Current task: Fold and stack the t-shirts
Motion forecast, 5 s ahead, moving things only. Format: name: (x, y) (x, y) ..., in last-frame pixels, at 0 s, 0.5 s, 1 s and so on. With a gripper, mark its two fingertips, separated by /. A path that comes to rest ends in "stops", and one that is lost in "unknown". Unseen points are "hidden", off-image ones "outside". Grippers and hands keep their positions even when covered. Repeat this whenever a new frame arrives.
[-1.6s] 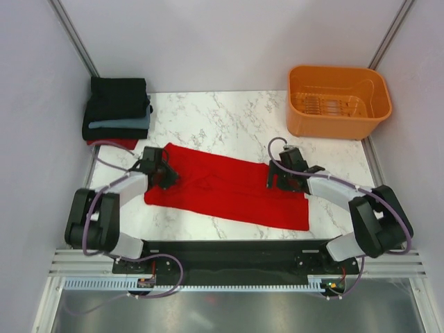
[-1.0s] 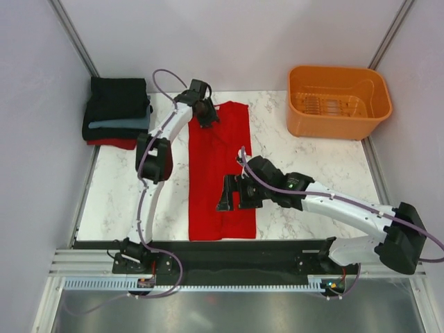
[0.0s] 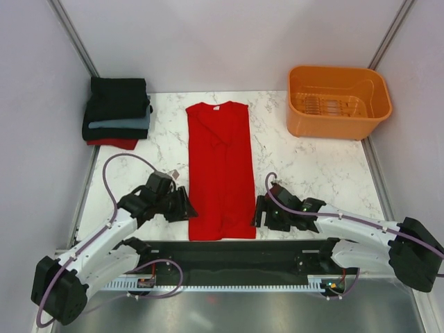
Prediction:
red t-shirt: (221, 171) (221, 171) (221, 171) (221, 171) (221, 171) (221, 171) (221, 164) (221, 148) stops
robot's left gripper: (189, 217)/(197, 215) (190, 234)/(198, 231) (187, 231)/(195, 229) (182, 237)/(190, 234) (187, 233)/(190, 232) (191, 231)/(191, 231) (194, 210)/(194, 210) (188, 169)/(188, 169) (190, 153)/(190, 153) (181, 142)/(188, 139) (180, 179)/(187, 176)
robot's right gripper: (251, 224)/(270, 227) (251, 227)/(258, 229) (254, 229)/(254, 229) (253, 228)/(253, 228) (254, 228)/(254, 228) (254, 229)/(254, 229) (250, 204)/(250, 204) (257, 165)/(257, 165) (255, 151)/(255, 151) (246, 134)/(261, 137) (251, 176)/(266, 178)

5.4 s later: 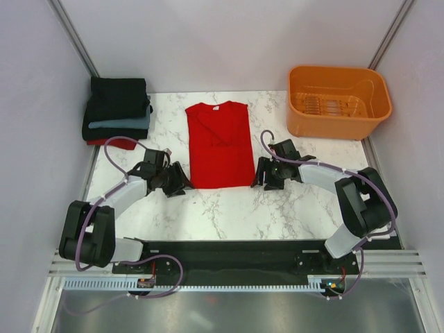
red t-shirt: (220, 146) (220, 146) (220, 146) (220, 146) (221, 158) (223, 176) (225, 179) (225, 174) (226, 172) (226, 168) (225, 166)
robot's left gripper: (185, 192)/(193, 187) (187, 191)/(196, 186) (190, 187)/(194, 185) (193, 186)/(193, 186) (192, 195)/(192, 195) (190, 209)/(190, 209) (186, 206)/(186, 206) (188, 185)/(188, 185) (188, 159)/(188, 159) (186, 146)/(186, 146) (178, 156)/(186, 150)
robot's right gripper: (252, 186)/(265, 188) (252, 182)/(256, 183) (253, 183)/(254, 183) (253, 183)/(253, 183) (258, 195)/(258, 195) (261, 215)/(261, 215) (267, 202)/(267, 202) (267, 173)/(267, 173) (262, 151)/(262, 151) (253, 137)/(254, 137) (255, 143)/(273, 147)

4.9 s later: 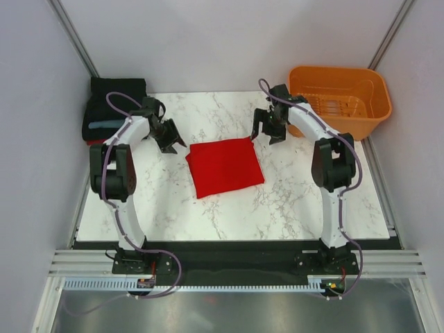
red t-shirt: (225, 166) (225, 166) (227, 163) (212, 151) (191, 138) (168, 124) (153, 110) (150, 97) (140, 86) (139, 81) (135, 85)
robot's left gripper: (177, 152)/(186, 146) (185, 170)/(195, 165) (193, 160)/(200, 155) (197, 150)/(197, 150) (170, 116)/(170, 116) (153, 102)/(153, 102) (147, 84)/(147, 84) (143, 71)/(143, 71) (127, 54)/(127, 54) (127, 52)/(127, 52) (106, 57)/(107, 57)
robot's right gripper: (252, 139)/(270, 143) (266, 182)/(286, 185) (268, 199)/(286, 202) (259, 213)/(276, 216) (256, 209)/(272, 212) stops

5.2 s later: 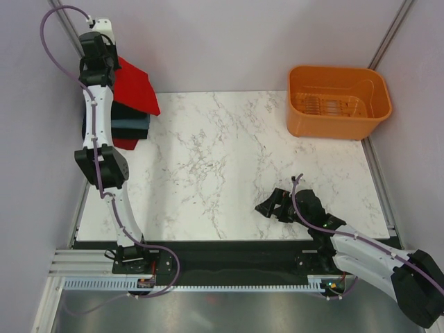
red t-shirt: (132, 87) (135, 92) (127, 93) (125, 96) stops
robot's left gripper: (111, 57)/(112, 57) (109, 65)/(109, 65) (95, 69)/(99, 70) (75, 64)/(90, 67) (126, 69)/(141, 71) (150, 100)/(168, 93) (129, 164)/(150, 157) (131, 183)/(150, 176) (135, 164)/(154, 158) (140, 162)/(161, 158) (142, 161)/(164, 159)
robot's right gripper: (256, 208)/(271, 211) (256, 206)/(271, 210) (255, 204)/(270, 208) (255, 204)/(270, 208) (255, 203)/(270, 207) (254, 204)/(269, 208) (252, 204)/(267, 207) (253, 206)/(267, 209) (253, 205)/(267, 208) (262, 168)/(283, 170) (296, 167)/(320, 169)

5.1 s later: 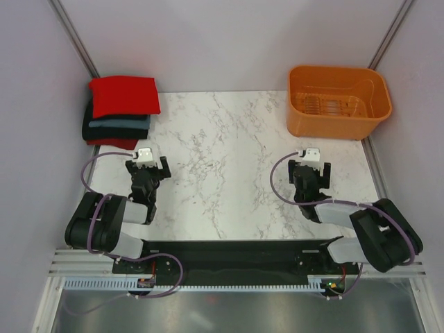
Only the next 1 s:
robot's right gripper: (300, 169)/(323, 171) (310, 162)/(333, 167) (305, 158)/(328, 161)

